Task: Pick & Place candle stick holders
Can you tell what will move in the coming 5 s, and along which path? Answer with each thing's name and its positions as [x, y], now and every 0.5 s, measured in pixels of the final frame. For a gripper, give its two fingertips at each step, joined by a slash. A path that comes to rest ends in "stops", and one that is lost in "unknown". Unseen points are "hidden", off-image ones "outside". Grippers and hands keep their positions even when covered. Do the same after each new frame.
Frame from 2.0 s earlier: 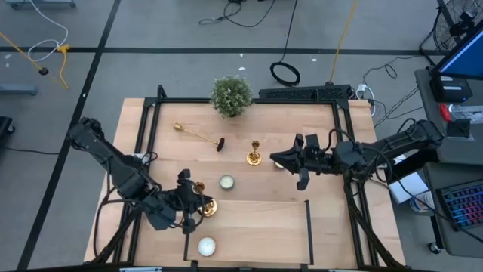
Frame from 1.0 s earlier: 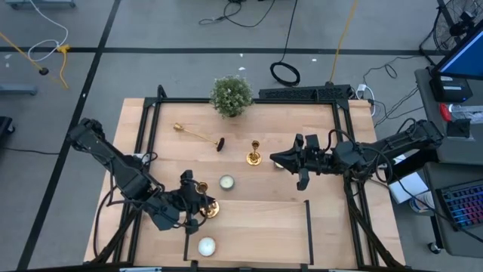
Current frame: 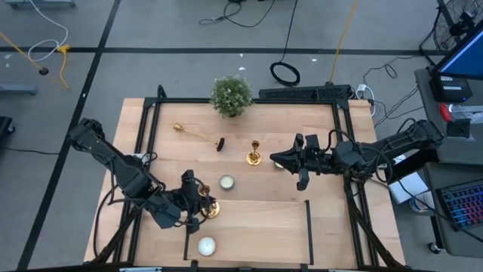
robot's left gripper: [216, 200]/[217, 202] [216, 201]/[216, 205] [215, 202]/[216, 207] [214, 201]/[215, 206] [213, 196]/[215, 212] [197, 194]/[200, 211] [178, 185]/[186, 197] [176, 154]/[189, 159] [176, 142]/[190, 143] [179, 136]/[193, 138] [183, 140]/[197, 144]
robot's right gripper: [270, 155]/[270, 155] [270, 155]/[270, 155] [270, 155]/[270, 155] [270, 155]/[270, 155] [270, 155]/[270, 155] [270, 156]/[270, 156] [270, 156]/[270, 156] [268, 148]/[268, 148] [265, 134]/[265, 134] [274, 141]/[275, 137] [278, 143]/[281, 136]

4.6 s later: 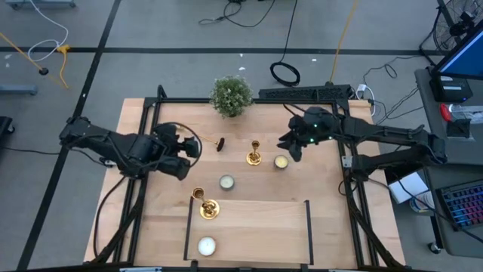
robot's left gripper: [179, 135]/[193, 137] [185, 139]/[199, 143] [191, 139]/[204, 144] [211, 158]/[219, 169] [222, 164]/[220, 178] [225, 170]/[221, 183] [232, 175]/[226, 188] [229, 177]/[224, 190] [230, 175]/[225, 188] stops
robot's right gripper: [277, 143]/[279, 138] [278, 143]/[281, 136] [282, 152]/[288, 149] [279, 160]/[285, 155] [278, 159]/[284, 155] [277, 158]/[284, 153] [277, 158]/[284, 153] [276, 157]/[282, 153] stops

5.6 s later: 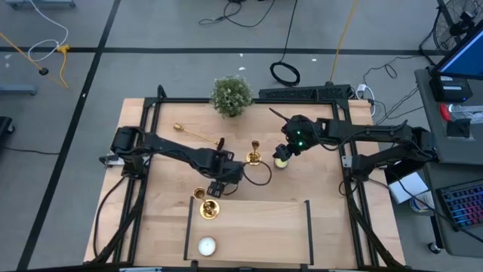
robot's left gripper: [228, 170]/[224, 183] [232, 169]/[228, 183] [231, 164]/[230, 178] [230, 165]/[229, 180] [228, 164]/[227, 183] [232, 166]/[230, 184] [230, 167]/[228, 185] [229, 167]/[228, 183] [225, 162]/[227, 176] [208, 149]/[215, 161] [190, 142]/[200, 151]

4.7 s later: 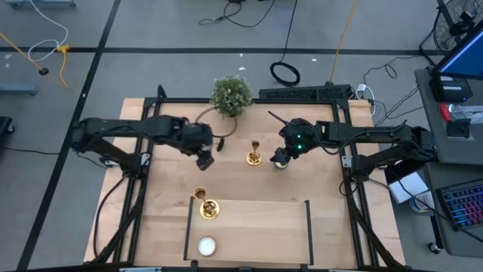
blue patterned tin candle: hidden [190, 130] [205, 120] [219, 129] [226, 138] [232, 146] [237, 149] [240, 133] [245, 130] [249, 143] [249, 146]
robot's left gripper: [200, 146]/[209, 157] [189, 135]/[198, 143] [206, 113]/[210, 122] [231, 128]/[229, 137] [221, 154]/[217, 166] [224, 165]/[220, 179] [235, 141]/[243, 150] [235, 125]/[248, 129] [236, 133]/[248, 138] [242, 140]/[254, 147] [242, 139]/[254, 147]
robot's right gripper: [270, 158]/[276, 155] [269, 158]/[274, 155] [260, 156]/[263, 154] [272, 126]/[263, 123] [263, 143]/[256, 143] [260, 157]/[257, 156] [259, 141]/[262, 136] [254, 142]/[259, 133] [247, 148]/[256, 132] stops

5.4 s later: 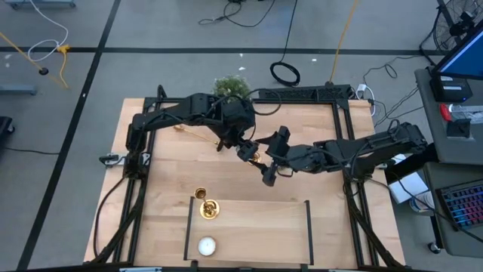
blue patterned tin candle: [248, 149] [251, 142] [254, 134] [261, 126] [266, 135] [261, 143] [263, 144] [263, 144] [260, 147] stops
robot's left gripper: [242, 148]/[252, 157] [248, 147]/[258, 154] [249, 135]/[259, 140] [259, 129]/[268, 132] [264, 138]/[272, 141] [258, 142]/[266, 149] [260, 143]/[268, 150] stops
robot's right gripper: [248, 160]/[256, 141] [250, 162]/[257, 143] [259, 149]/[267, 132] [260, 145]/[269, 128] [259, 149]/[268, 132] [259, 153]/[268, 135] [256, 152]/[265, 133] [251, 153]/[260, 135] [250, 157]/[259, 140] stops

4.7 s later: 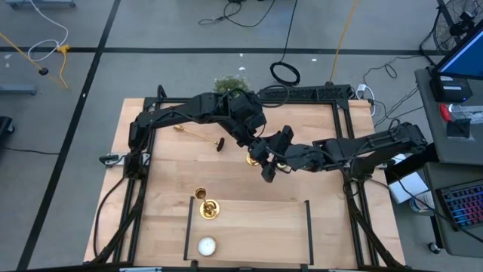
blue patterned tin candle: [259, 148] [263, 147] [263, 146] [264, 145] [264, 148] [264, 155] [264, 166] [263, 173] [260, 197] [250, 224] [248, 230]
robot's left gripper: [258, 148]/[266, 155] [262, 143]/[272, 150] [263, 142]/[274, 148] [264, 139]/[275, 145] [264, 140]/[275, 146] [261, 144]/[270, 152] [238, 140]/[241, 149] [191, 102]/[194, 111] [202, 138]/[208, 148] [208, 180]/[213, 190] [177, 183]/[179, 194]
robot's right gripper: [251, 156]/[259, 141] [253, 154]/[262, 139] [254, 156]/[261, 140] [255, 156]/[263, 141] [256, 156]/[263, 141] [256, 158]/[264, 144] [250, 175]/[253, 162] [254, 175]/[254, 161] [250, 202]/[252, 186] [239, 238]/[239, 220] [238, 239]/[238, 221]

